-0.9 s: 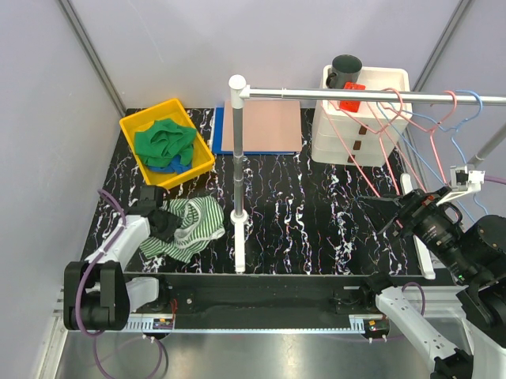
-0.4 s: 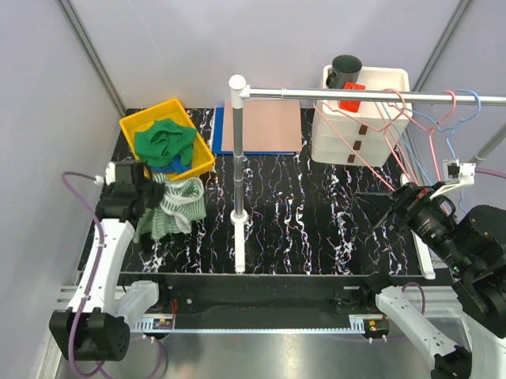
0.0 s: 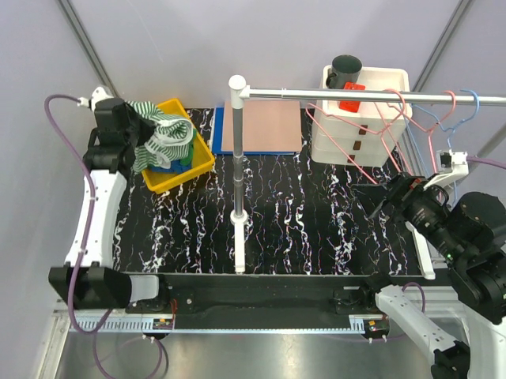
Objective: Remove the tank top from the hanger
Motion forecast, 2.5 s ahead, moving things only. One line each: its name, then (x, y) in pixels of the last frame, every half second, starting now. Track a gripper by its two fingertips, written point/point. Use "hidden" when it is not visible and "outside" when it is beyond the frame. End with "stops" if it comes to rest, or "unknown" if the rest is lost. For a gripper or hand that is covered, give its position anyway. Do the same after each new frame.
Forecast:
robot's left gripper: (151, 122)/(151, 122) (158, 121)/(158, 121) (152, 141)/(152, 141) (142, 146)/(158, 134) (153, 144)/(179, 131) (203, 217)/(221, 209)
robot's right gripper: (352, 183)/(378, 184) (351, 163)/(380, 168) (352, 155)/(382, 160) (347, 158)/(376, 161) (324, 170)/(348, 168) (312, 205)/(328, 209)

